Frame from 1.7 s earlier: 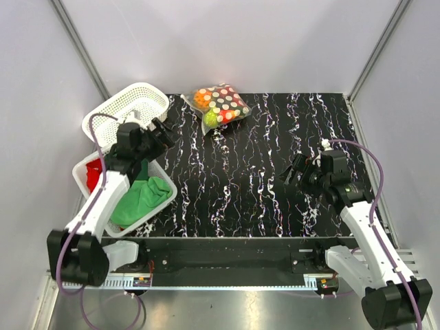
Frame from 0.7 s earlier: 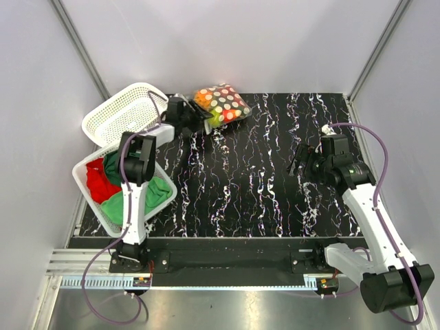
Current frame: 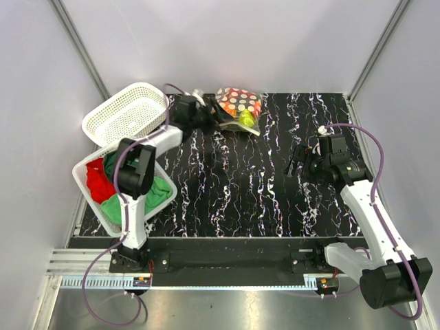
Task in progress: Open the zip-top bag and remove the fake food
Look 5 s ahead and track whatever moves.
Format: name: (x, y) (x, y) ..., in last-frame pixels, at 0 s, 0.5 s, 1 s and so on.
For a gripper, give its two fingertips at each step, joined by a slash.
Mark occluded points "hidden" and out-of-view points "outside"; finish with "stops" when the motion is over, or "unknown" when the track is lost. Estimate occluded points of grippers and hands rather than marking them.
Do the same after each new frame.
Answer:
polka-dot zip-top bag: (239, 111) (237, 111) (235, 111) (239, 122) (240, 136) (241, 145) (243, 149) (243, 152) (243, 152) stops
green toy pear: (246, 119) (246, 119) (246, 119) (252, 127) hidden hidden hidden hidden hidden hidden hidden
round red toy fruit: (256, 107) (256, 107) (256, 107) (254, 116) hidden hidden hidden hidden hidden hidden hidden
orange toy pineapple: (229, 110) (226, 112) (225, 113) (232, 127) (240, 142) (241, 149) (238, 153) (236, 156) stops
robot's left gripper: (220, 128)/(232, 119) (195, 117)/(202, 108) (204, 125)/(208, 120) (217, 135)/(217, 135) (243, 157)/(243, 157) (238, 160)/(238, 160) (233, 159)/(233, 159) (233, 158)/(233, 158) (233, 157)/(233, 157) (216, 159)/(230, 139) (206, 145)/(223, 143)
robot's right gripper: (285, 173)/(307, 179) (279, 176)/(300, 181) (275, 177)/(295, 182) (270, 171)/(288, 177) (254, 162)/(270, 164) (247, 161)/(257, 152) (235, 162)/(243, 150) (229, 162)/(233, 153) (231, 157)/(233, 154) (233, 153)/(235, 151) (239, 136)/(239, 136)

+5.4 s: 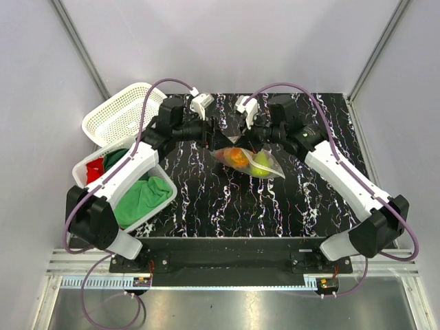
polka-dot zip-top bag: (247, 159) (247, 161) (246, 161) (237, 160) (232, 156) (232, 156) (233, 157) (234, 158) (232, 157) (232, 158) (231, 162)
green toy pear: (261, 165) (261, 166) (260, 168) (252, 172) (242, 169) (245, 164) (248, 165) (248, 169) (239, 172) (230, 170) (229, 173)
round red toy fruit: hidden hidden hidden hidden hidden (250, 173) (250, 175) (249, 177) (241, 183) (236, 184) (237, 186)
orange toy pineapple: (236, 157) (238, 158) (239, 158) (232, 154) (224, 150) (224, 150) (225, 151) (226, 153) (228, 150) (232, 149) (232, 150)
robot's left gripper: (223, 138)/(233, 144) (233, 149)/(236, 152) (235, 147)/(235, 147) (221, 131)/(221, 131) (212, 127)/(212, 127) (212, 126)/(212, 126) (215, 129)/(215, 129) (217, 134)/(217, 134) (200, 129)/(212, 128) (228, 136)/(233, 136) (234, 153)/(235, 153)
robot's right gripper: (235, 143)/(235, 143) (233, 143)/(233, 143) (238, 144)/(238, 144) (254, 156)/(254, 156) (263, 179)/(263, 179) (248, 155)/(268, 148) (241, 145)/(254, 140) (245, 148)/(251, 146) (243, 151)/(243, 151) (239, 151)/(239, 151) (240, 153)/(240, 153)

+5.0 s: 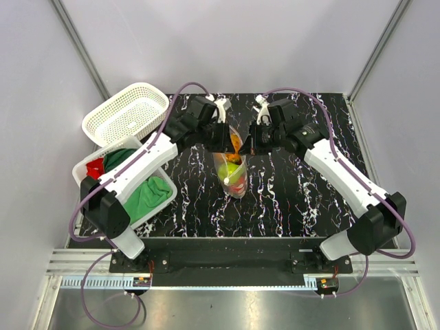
polka-dot zip-top bag: (231, 162) (230, 168) (230, 172) (230, 173) (231, 172) (231, 170) (233, 170) (240, 170) (243, 169) stops
green toy pear: (229, 173) (228, 178) (227, 184) (227, 185) (228, 174) (200, 130) (165, 97) (141, 96) (150, 100) stops
round red toy fruit: (236, 186) (241, 186) (242, 187) (243, 187) (242, 186) (242, 184) (245, 186) (249, 190) (251, 190) (252, 193) (253, 194)
orange toy pineapple: (232, 150) hidden hidden hidden hidden (227, 163) (230, 162) (237, 160) (237, 160) (240, 162) (242, 163)
robot's left gripper: (233, 151)/(235, 151) (228, 168)/(239, 173) (218, 178)/(237, 187) (221, 183)/(234, 188) (215, 168)/(229, 175) (203, 136)/(219, 136) (146, 101)/(157, 89) (136, 102)/(138, 89) (142, 111)/(146, 92) (164, 122)/(170, 106) (235, 138)/(241, 139)
robot's right gripper: (240, 153)/(240, 153) (240, 155)/(240, 155) (242, 163)/(242, 163) (244, 166)/(244, 166) (247, 166)/(247, 166) (247, 166)/(247, 166) (250, 162)/(250, 162) (251, 156)/(251, 156) (250, 158)/(250, 158) (254, 162)/(254, 162) (254, 163)/(254, 163)

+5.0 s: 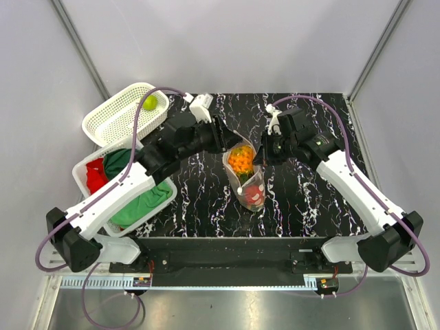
polka-dot zip-top bag: (245, 171) (247, 177) (248, 179) (250, 179) (253, 183) (253, 185) (249, 178) (248, 175) (247, 177) (246, 179) (245, 183)
round red toy fruit: (253, 193) (252, 197) (252, 198) (252, 197) (253, 192) (247, 186) (242, 188) (240, 188) (240, 190) (240, 192) (241, 200)
orange toy pineapple: (241, 162) (247, 166) (249, 164) (249, 164) (254, 163) (259, 162) (258, 159) (254, 162) (252, 165) (250, 166) hidden
robot's left gripper: (234, 138)/(241, 138) (239, 160)/(248, 164) (233, 156)/(252, 167) (235, 156)/(257, 164) (241, 160)/(264, 165) (250, 163)/(262, 166) (244, 151)/(257, 155) (246, 148)/(246, 148) (255, 162)/(259, 163) (241, 179)/(247, 181) (238, 187)/(250, 194)
robot's right gripper: (254, 162)/(254, 162) (257, 166)/(257, 166) (258, 168)/(258, 168) (261, 170)/(261, 170) (264, 169)/(264, 169) (268, 172)/(268, 172) (269, 172)/(269, 172) (266, 168)/(266, 168) stops

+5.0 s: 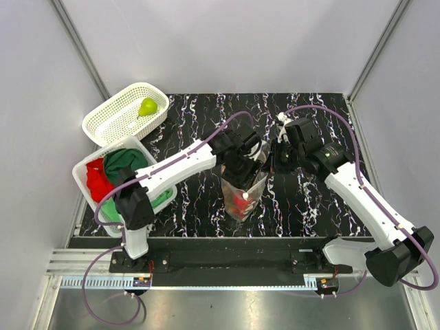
polka-dot zip-top bag: (245, 183) (243, 186) (243, 186) (244, 179) (245, 175) (245, 174) (245, 174) (244, 173) (242, 172) (238, 172) (237, 174)
round red toy fruit: (241, 199) (241, 207) (245, 192) (244, 178) (229, 139) (186, 125) (143, 110) (127, 118) hidden (124, 129) (124, 129)
orange toy pineapple: hidden (234, 177) (235, 176) (247, 167) (252, 165) (252, 164) (253, 164) (252, 162) (247, 160) (237, 159) (235, 159)
robot's left gripper: (237, 186)/(249, 192) (237, 197)/(251, 205) (245, 200)/(245, 200) (242, 175)/(242, 175) (229, 130)/(229, 131) (168, 105)/(168, 105) (118, 105)/(118, 104) (119, 126)/(121, 105) (169, 129)/(176, 115) (225, 125)/(233, 123) (234, 157)/(239, 158)
robot's right gripper: (263, 169)/(263, 169) (264, 175)/(264, 175) (265, 174)/(265, 174) (265, 176)/(265, 176) (264, 175)/(264, 175) (263, 171)/(263, 171) (263, 170)/(263, 170) (262, 168)/(262, 168) (258, 163)/(258, 163) (246, 160)/(246, 160) (244, 161)/(244, 161)

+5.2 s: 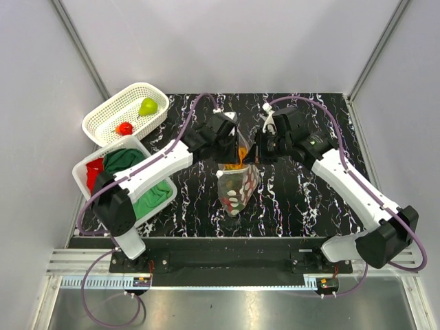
orange toy pineapple: (236, 159) (238, 159) hidden (245, 158) (250, 154) (246, 157) (247, 157) (247, 160) (249, 159) (245, 149) (240, 141)
robot's left gripper: (233, 161)/(239, 161) (224, 163)/(246, 165) (226, 163)/(246, 165) (229, 157)/(243, 160) (232, 153)/(243, 160) (241, 142)/(242, 142) (229, 149)/(251, 156) (234, 147)/(256, 155) (240, 151)/(256, 155) (233, 139)/(250, 145) (212, 118)/(228, 118)
robot's right gripper: (244, 162)/(244, 162) (248, 167)/(248, 167) (250, 167)/(250, 167) (256, 168)/(256, 168) (262, 162)/(262, 162) (262, 163)/(262, 163) (261, 164)/(261, 164) (260, 165)/(260, 165) (260, 165)/(260, 165) (264, 166)/(264, 166) (266, 166)/(266, 166)

